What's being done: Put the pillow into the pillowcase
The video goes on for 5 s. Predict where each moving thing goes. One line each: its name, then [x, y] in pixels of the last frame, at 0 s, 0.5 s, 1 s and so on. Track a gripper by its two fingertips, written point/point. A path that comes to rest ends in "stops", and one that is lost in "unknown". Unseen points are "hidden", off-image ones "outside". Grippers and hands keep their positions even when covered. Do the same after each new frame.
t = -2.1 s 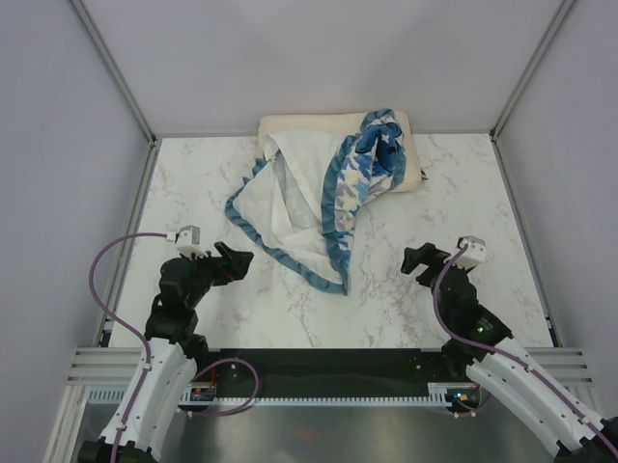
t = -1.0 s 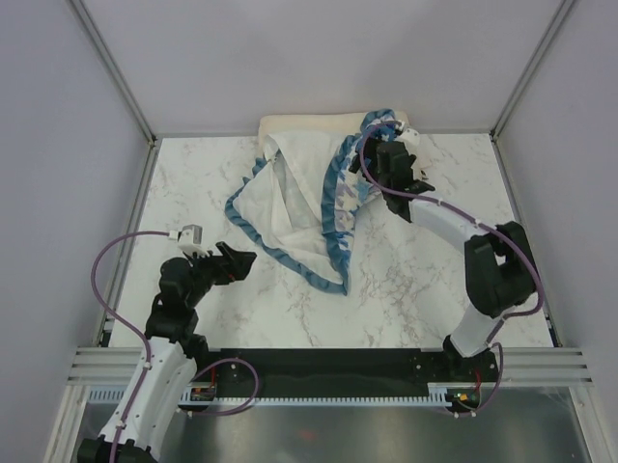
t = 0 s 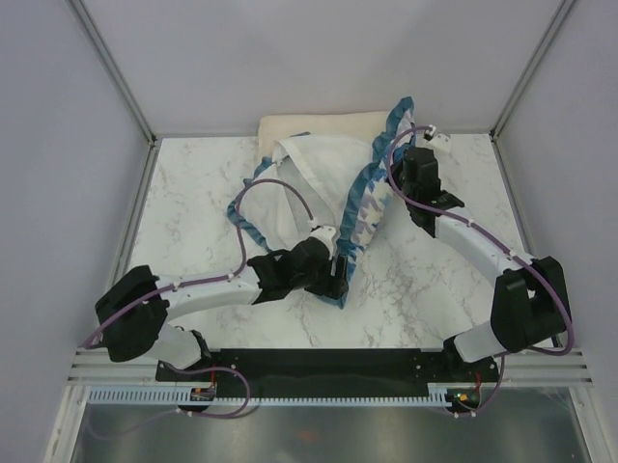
blue-trimmed white pillowcase: [322, 199] [333, 206] [334, 225] [324, 232] [323, 234] [323, 234] [326, 220] [337, 197] [362, 206] [354, 158] [358, 204]
robot's left gripper: [324, 279]/[347, 287] [341, 290]/[341, 290] [276, 279]/[276, 279] [236, 280]/[236, 280] [235, 282]/[235, 282] [232, 280]/[232, 280] [222, 222]/[222, 222] [140, 171]/[140, 171] [223, 154]/[223, 154] [194, 126]/[194, 126] [225, 244]/[226, 244]
robot's right gripper: [394, 166]/[394, 166] [416, 180]/[416, 181] [431, 218]/[455, 239] [419, 220]/[444, 240] [424, 234]/[446, 259] [434, 252]/[439, 258] [456, 157]/[456, 157] [549, 127]/[549, 127] [503, 108]/[503, 108] [519, 86]/[519, 86] [487, 216]/[487, 216]

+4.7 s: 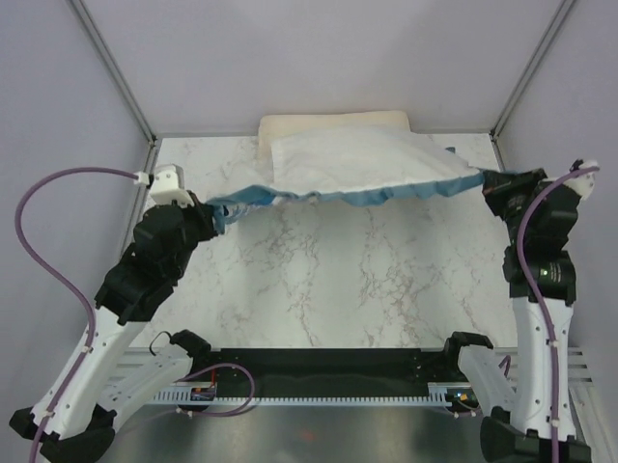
cream pillow: [338, 152] [338, 152] [338, 152] [338, 152] [338, 152] [327, 153] [296, 160] [272, 166] [271, 165] [254, 160] [212, 160]
blue-trimmed white pillowcase: [355, 171] [361, 236] [363, 262] [363, 262] [363, 262] [363, 263] [361, 266] stops
robot's left gripper: [210, 204]/[210, 204] [221, 258]/[241, 254] [220, 262]/[250, 255] [238, 195]/[268, 183] [249, 175]/[275, 162] [275, 154]/[275, 154] [152, 163]/[168, 136] [285, 144]/[316, 141] [301, 163]/[330, 164] [303, 160]/[303, 160] [238, 138]/[238, 138]
robot's right gripper: [488, 171]/[488, 171] [495, 237]/[499, 245] [495, 224]/[513, 249] [450, 198]/[474, 218] [423, 154]/[446, 171] [411, 148]/[434, 163] [410, 144]/[433, 158] [412, 143]/[435, 158] [411, 146]/[435, 160] [409, 149]/[432, 164] [379, 160]/[403, 169]

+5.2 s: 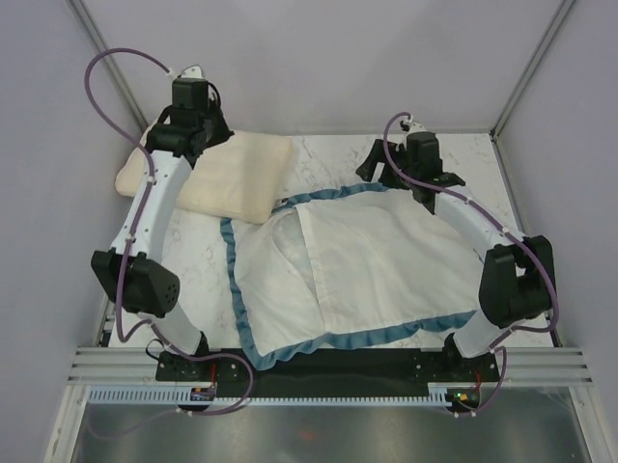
cream pillow: [206, 171] [206, 171] [206, 171] [195, 166] [190, 159] [192, 165] [195, 172] [197, 175] [201, 178] [205, 181] [212, 185]
blue-trimmed white pillowcase: [359, 267] [359, 267] [359, 267] [361, 264] [367, 244] [370, 235] stops
robot's left gripper: [225, 132]/[225, 132] [213, 160]/[244, 151] [254, 187]/[283, 189] [253, 183]/[253, 183] [223, 156]/[223, 156] [223, 175]/[223, 175] [223, 181]/[223, 181] [224, 184]/[224, 184] [225, 186]/[225, 186] [239, 191]/[239, 191] [251, 195]/[251, 195]
robot's right gripper: [359, 172]/[384, 177] [343, 193]/[371, 192] [347, 198]/[373, 195] [358, 191]/[361, 191] [370, 167]/[372, 168] [359, 156]/[384, 157] [330, 197]/[342, 195] [317, 225]/[329, 221] [322, 231]/[325, 230] [322, 223]/[323, 223] [326, 223]/[326, 223]

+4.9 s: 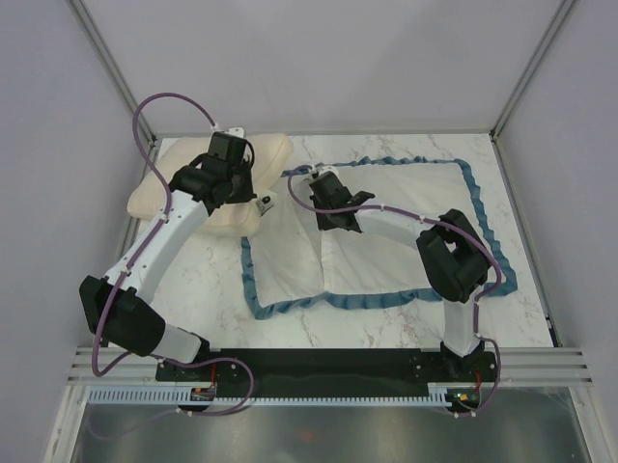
cream pillow: [211, 184] [219, 195] [227, 205] [232, 207] [241, 205] [253, 206] [257, 207] [257, 207] [260, 207] [280, 206] [283, 227]
blue-trimmed white pillowcase: [370, 235] [372, 232] [372, 232] [372, 232] [374, 231] [375, 231] [376, 231] [376, 230] [375, 228] [389, 222] [395, 220]
robot's left gripper: [248, 194]/[248, 194] [261, 214]/[261, 214] [278, 235]/[278, 235] [271, 243]/[271, 243] [303, 223]/[303, 223] [321, 220]/[322, 220] [302, 205]/[329, 208] [197, 223]/[227, 210] [218, 217]/[218, 217] [245, 210]/[245, 210] [266, 247]/[266, 247]
robot's right gripper: [324, 222]/[324, 222] [337, 211]/[337, 211] [338, 209]/[338, 209] [341, 200]/[341, 200] [338, 201]/[338, 201] [341, 202]/[341, 202] [346, 199]/[346, 199] [339, 200]/[339, 200] [321, 202]/[321, 202] [317, 189]/[317, 189] [325, 206]/[325, 206]

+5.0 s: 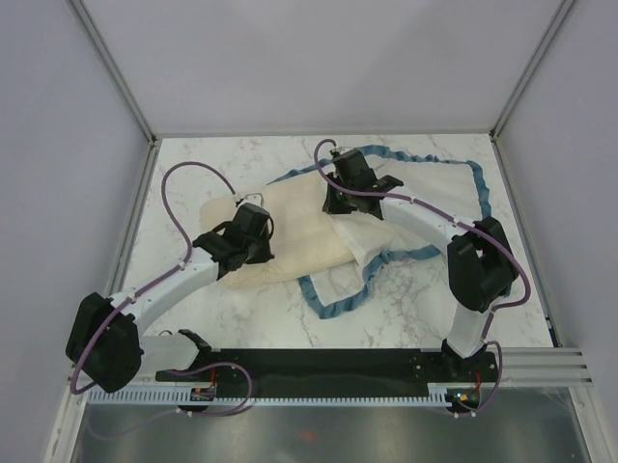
cream pillow: [283, 230] [297, 238] [299, 240] [299, 240] [302, 237] [308, 233] [311, 229] [312, 229] [313, 232] [314, 233] [314, 226]
blue-trimmed white pillowcase: [396, 220] [405, 219] [406, 219] [406, 219] [406, 219] [408, 217] [410, 217] [410, 217] [409, 217] [400, 214] [401, 212]
robot's left gripper: [269, 252]/[269, 252] [281, 253]/[308, 255] [224, 237]/[254, 225] [224, 256]/[251, 242] [247, 244]/[253, 241] [260, 231]/[260, 231] [262, 222]/[262, 222] [261, 224]/[261, 224] [261, 228]/[261, 228] [261, 216]/[261, 216] [272, 222]/[272, 222]
robot's right gripper: [325, 209]/[325, 209] [340, 204]/[348, 204] [341, 178]/[369, 173] [326, 187]/[351, 179] [343, 177]/[343, 177] [315, 179]/[315, 179] [319, 163]/[340, 154] [350, 176]/[359, 172] [332, 181]/[332, 181] [316, 163]/[316, 163] [315, 184]/[315, 184]

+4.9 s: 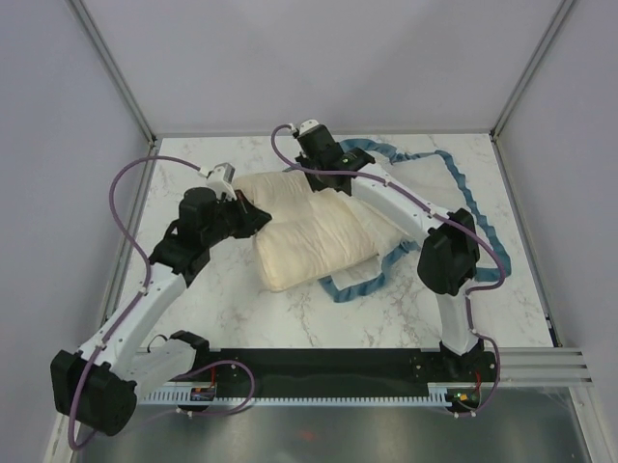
cream pillow: [313, 226] [321, 231] [319, 232] [319, 231] [323, 222] [330, 194] [330, 189] [332, 185] [337, 181] [330, 178] [310, 160]
blue-trimmed white pillowcase: [400, 212] [407, 211] [408, 212] [408, 212] [410, 212] [417, 211] [418, 210] [418, 210] [417, 212] [412, 210] [340, 198]
robot's left gripper: [270, 216]/[270, 216] [272, 228]/[272, 228] [269, 231]/[269, 231] [268, 231]/[268, 231] [241, 215]/[269, 206] [235, 231]/[260, 218] [281, 244]/[307, 232] [314, 229]/[336, 217] [345, 216]/[345, 216] [323, 191]/[323, 191] [298, 154]/[298, 154]
robot's right gripper: [316, 180]/[316, 180] [301, 211]/[327, 195] [274, 260]/[298, 235] [263, 278]/[284, 256] [288, 247]/[288, 247] [322, 200]/[322, 200] [325, 193]/[325, 193] [326, 189]/[326, 189] [337, 187]/[337, 187] [321, 187]/[321, 187] [319, 151]/[319, 151]

